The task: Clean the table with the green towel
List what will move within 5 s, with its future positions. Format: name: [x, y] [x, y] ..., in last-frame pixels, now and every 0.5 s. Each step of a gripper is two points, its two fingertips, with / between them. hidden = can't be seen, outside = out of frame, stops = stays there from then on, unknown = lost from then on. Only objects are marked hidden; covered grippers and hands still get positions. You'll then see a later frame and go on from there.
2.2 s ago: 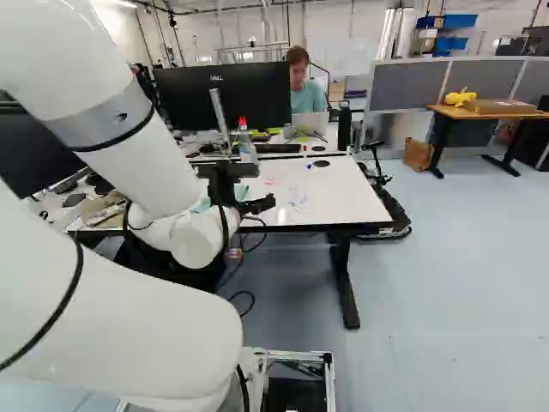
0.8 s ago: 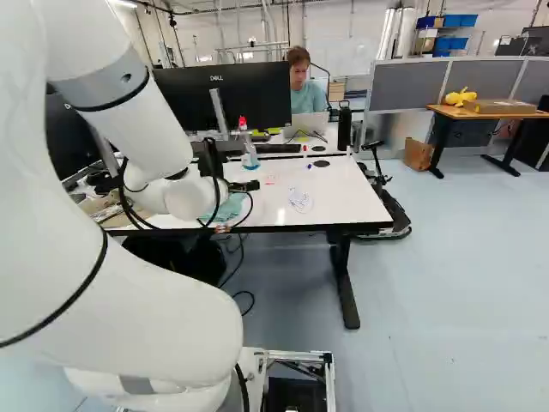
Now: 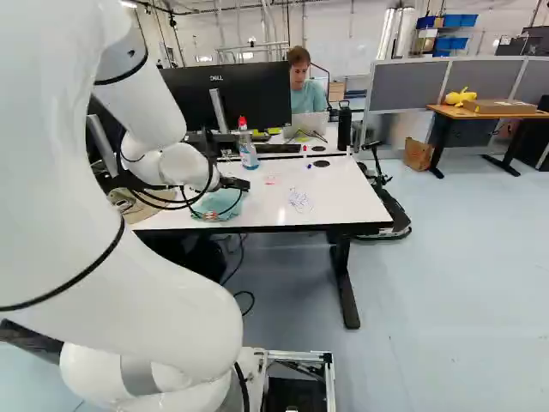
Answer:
green towel: [220, 203] [220, 203] [220, 203] [220, 203] [220, 203] [220, 203] [219, 203] [219, 201] [226, 195] [235, 188] [248, 189]
robot's right gripper: [213, 191]/[248, 191] [210, 187]/[244, 187] [203, 185]/[236, 185] [205, 188]/[239, 188] [206, 192]/[240, 192] [208, 198]/[241, 198] [217, 199]/[233, 199] [223, 198]/[228, 198] [228, 187]/[233, 187] [240, 182]/[245, 183] [253, 183]/[258, 183]

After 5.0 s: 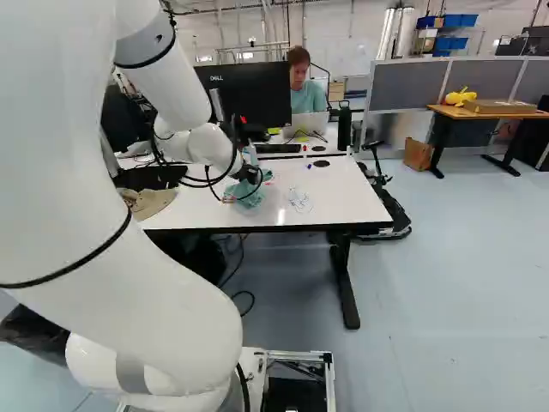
green towel: [248, 189] [260, 187] [265, 181] [261, 177] [258, 176] [259, 180] [258, 182] [259, 181] [260, 179] [262, 177] [268, 178]
robot's right gripper: [253, 183]/[258, 183] [266, 182]/[270, 183] [268, 176]/[273, 177] [265, 171]/[269, 171] [262, 170]/[266, 171] [262, 176]/[266, 177] [262, 180]/[266, 181] [261, 183]/[265, 184] [264, 180]/[268, 181] [266, 175]/[270, 176] [275, 174]/[279, 175]

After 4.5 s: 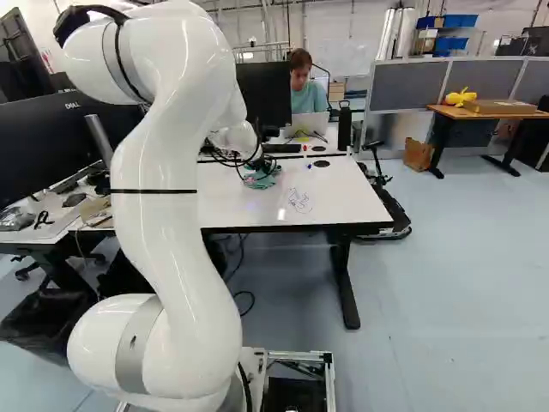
green towel: [262, 177] [268, 178] [274, 179] [269, 180] [261, 181] [253, 182] [255, 179] [263, 176] [271, 175] [276, 178] [276, 181]
robot's right gripper: [266, 175]/[270, 176] [275, 174]/[279, 175] [280, 178]/[284, 178] [274, 183]/[278, 183] [262, 184]/[267, 185] [255, 181]/[259, 182] [258, 176]/[262, 177] [267, 173]/[271, 174] [277, 173]/[281, 174] [284, 176]/[288, 177] [281, 181]/[285, 182]

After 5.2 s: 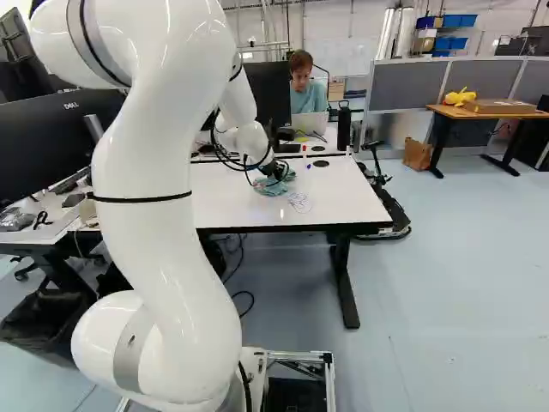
green towel: [274, 182] [263, 183] [254, 182] [249, 180] [248, 177] [247, 174] [244, 177] [239, 182] stops
robot's right gripper: [278, 182]/[282, 183] [267, 182]/[271, 183] [257, 180]/[261, 181] [253, 178]/[257, 178] [252, 172]/[256, 172] [251, 166]/[255, 167] [247, 171]/[252, 172] [243, 177]/[247, 177] stops

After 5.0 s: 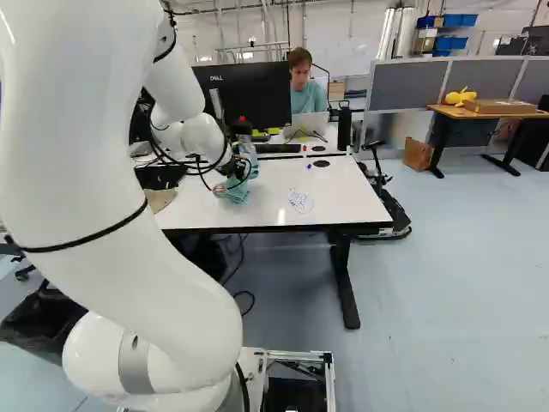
green towel: [237, 185] [246, 180] [256, 181] [266, 185] [277, 188] [286, 190] [286, 192] [287, 200] [287, 206] [286, 209] [285, 212]
robot's right gripper: [240, 180]/[245, 180] [249, 172]/[254, 173] [260, 174]/[264, 175] [269, 179]/[274, 180] [282, 181]/[287, 182] [291, 183]/[296, 184] [291, 186]/[296, 187] [292, 195]/[296, 196] [292, 199]/[296, 200] [290, 203]/[295, 205] [288, 207]/[293, 209]

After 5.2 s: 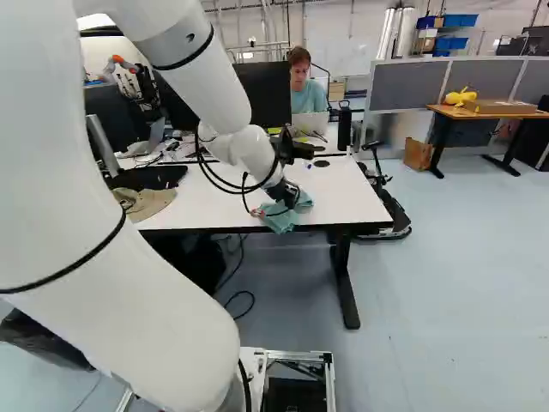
green towel: [285, 212] [298, 213] [303, 209] [303, 202] [301, 196] [292, 191] [280, 192] [273, 197] [277, 202] [288, 204] [300, 203]
robot's right gripper: [290, 208]/[294, 209] [303, 209]/[308, 211] [315, 206]/[320, 208] [313, 198]/[318, 200] [306, 191]/[310, 193] [296, 187]/[300, 188] [284, 187]/[288, 188] [277, 193]/[281, 194] [281, 199]/[285, 200] [293, 200]/[298, 201] [306, 198]/[311, 200]

